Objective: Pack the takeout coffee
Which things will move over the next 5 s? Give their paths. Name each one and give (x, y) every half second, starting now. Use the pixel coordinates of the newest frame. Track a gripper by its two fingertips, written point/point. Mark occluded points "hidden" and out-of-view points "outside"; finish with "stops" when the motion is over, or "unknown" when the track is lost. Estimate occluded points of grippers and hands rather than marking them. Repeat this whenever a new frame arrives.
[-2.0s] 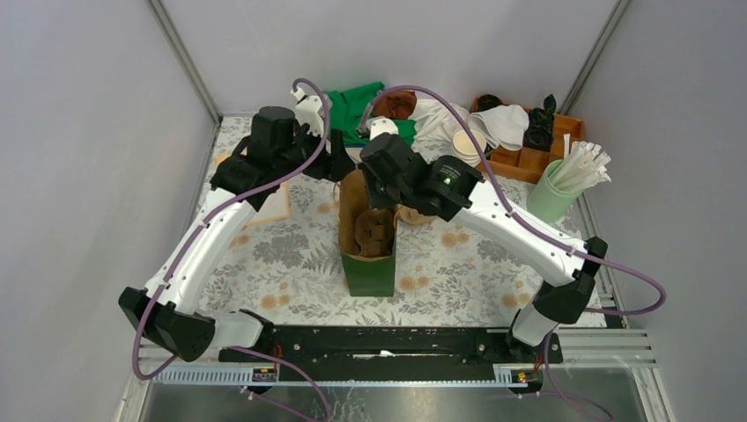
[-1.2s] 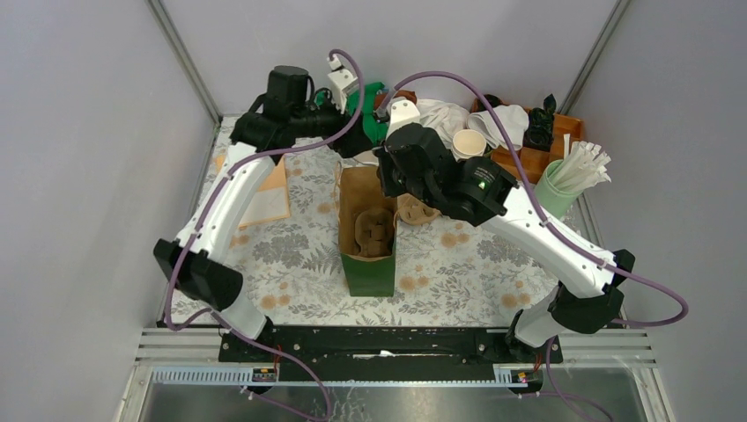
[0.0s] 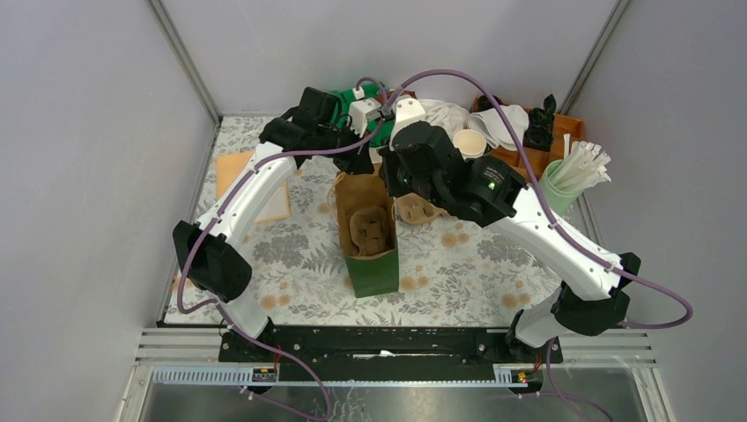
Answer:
brown pulp cup carrier: (369, 231) (363, 238) (358, 242) (356, 240) (356, 238) hidden hidden hidden hidden hidden hidden
left gripper: (358, 177)/(365, 176) (342, 186)/(348, 184) (322, 195)/(328, 191) (320, 195)/(326, 191) (321, 195)/(327, 191) (333, 183)/(339, 178) (334, 188)/(340, 182) (329, 197)/(335, 192) stops
right gripper: (386, 195)/(396, 196) (370, 205)/(381, 204) (354, 228)/(363, 225) (359, 236)/(368, 231) (359, 242)/(369, 237) (368, 247)/(377, 241) (370, 245)/(379, 239) (368, 243)/(377, 239) (362, 241)/(371, 236) (355, 237)/(365, 232) (352, 237)/(362, 233)

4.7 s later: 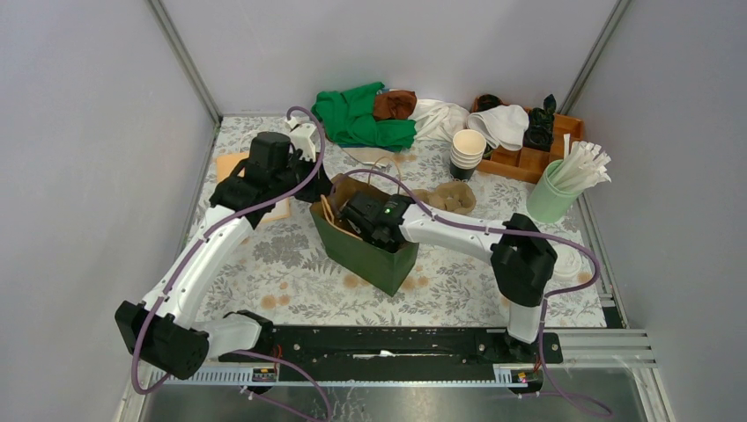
right gripper: (354, 237)/(363, 232) (351, 238)/(361, 233) (351, 237)/(360, 233) (352, 237)/(361, 232) (359, 238)/(368, 233) (362, 238)/(371, 233) (360, 239)/(369, 234) (358, 236)/(367, 232) (356, 233)/(365, 228) (359, 224)/(369, 221) (374, 215)/(374, 202)

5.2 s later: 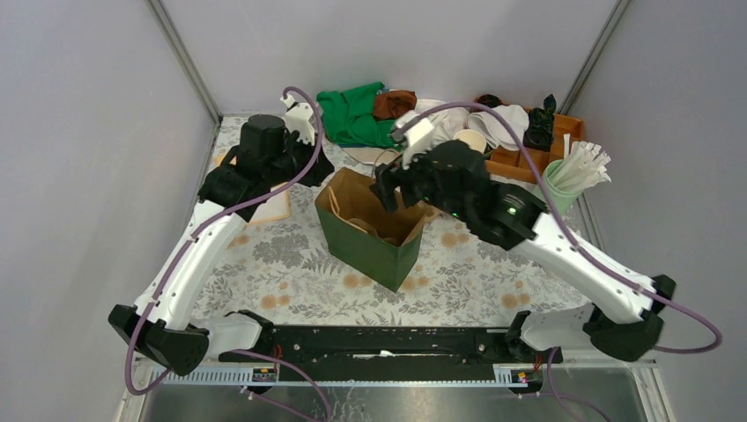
green paper bag: (370, 228) (370, 228) (370, 227) (371, 219) (370, 216) (358, 200) (340, 180) (334, 167) stops
brown pulp cup carrier: (370, 238) (370, 238) (370, 236) (369, 228) (361, 214) (346, 203) hidden hidden hidden hidden hidden
left gripper: (326, 178)/(333, 173) (332, 187)/(341, 181) (337, 192)/(347, 186) (333, 187)/(342, 180) (331, 183)/(340, 176) (317, 172)/(325, 165) (297, 151)/(305, 144) (294, 130)/(302, 124) (292, 104)/(304, 89) (380, 116)/(395, 100) (416, 121)/(434, 106)
right gripper: (386, 211)/(376, 187) (390, 199)/(379, 179) (394, 190)/(382, 174) (399, 193)/(382, 177) (408, 203)/(384, 187) (398, 184)/(376, 167) (446, 133)/(453, 134) (467, 140)/(478, 147) stops

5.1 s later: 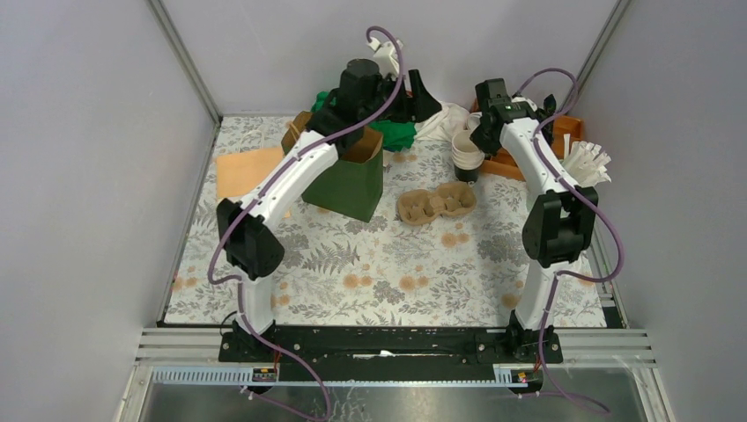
white paper cup: (469, 148) (480, 149) (482, 153) (480, 153) (480, 153) (481, 153) (482, 151) (489, 133) (502, 110) (505, 166) (470, 206)
left gripper: (424, 121)/(441, 107) (450, 141)/(464, 129) (463, 175)/(475, 160) (457, 193)/(466, 172) (462, 189)/(469, 168) (472, 183)/(480, 164) (473, 183)/(481, 164) (474, 184)/(481, 165) (475, 187)/(483, 168) (475, 185)/(486, 168) (432, 209)/(442, 194)
right gripper: (472, 140)/(480, 148) (487, 142)/(494, 150) (491, 148)/(497, 155) (490, 148)/(496, 155) (490, 148)/(496, 155) (490, 148)/(496, 155) (492, 146)/(497, 153) (500, 130)/(506, 137) (515, 112)/(520, 119) (521, 170)/(526, 176) (486, 206)/(491, 211)

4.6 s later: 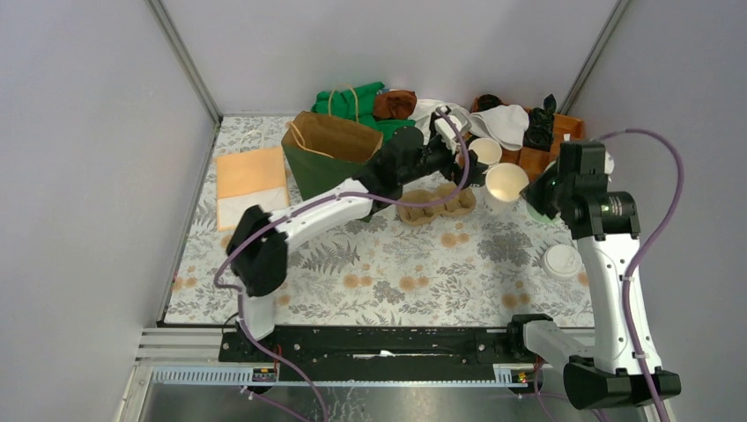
white paper cup: (504, 185) (457, 213) (423, 230) (413, 238) stops
left gripper: (475, 184)/(487, 168) (415, 218)/(425, 203) (377, 232)/(387, 217) (371, 233)/(381, 218) (379, 240)/(388, 222) (389, 251)/(398, 226) (396, 258)/(405, 230) (396, 261)/(405, 233) (392, 266)/(401, 237) (390, 268)/(398, 240) (388, 270)/(396, 242)
right gripper: (521, 190)/(526, 196) (473, 212)/(478, 217) (438, 224)/(443, 228) (427, 230)/(433, 235) (440, 232)/(449, 237) (462, 231)/(478, 237) (504, 226)/(524, 237) (535, 221)/(555, 244) (547, 222)/(565, 248) (548, 228)/(566, 253) (546, 235)/(565, 259)

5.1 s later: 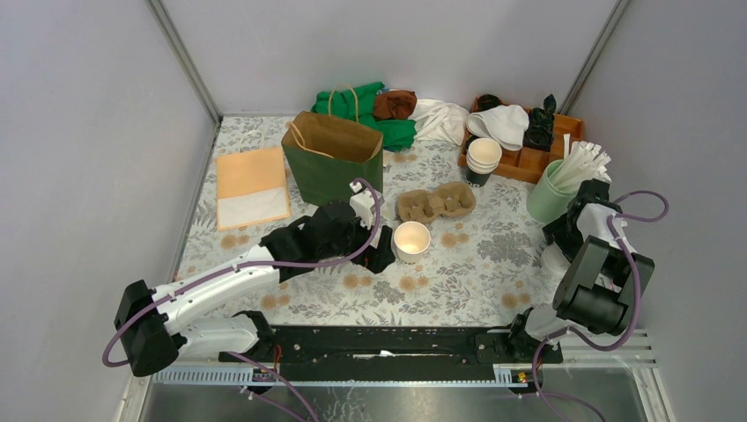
white plastic lid: (560, 259) (561, 258) (544, 249) (524, 240) (509, 228) (496, 214) stops
left gripper: (388, 270)/(396, 242) (389, 272)/(397, 244) (394, 271)/(402, 249) (399, 271)/(408, 256) (423, 256)/(428, 245) (465, 228)/(462, 218) (474, 218)/(470, 209) (470, 217)/(465, 209) stops
right gripper: (545, 237)/(565, 260) (549, 233)/(569, 258) (531, 227)/(554, 255) (512, 221)/(537, 251) (496, 211)/(521, 243) (483, 197)/(506, 231) (479, 193)/(501, 228) stops

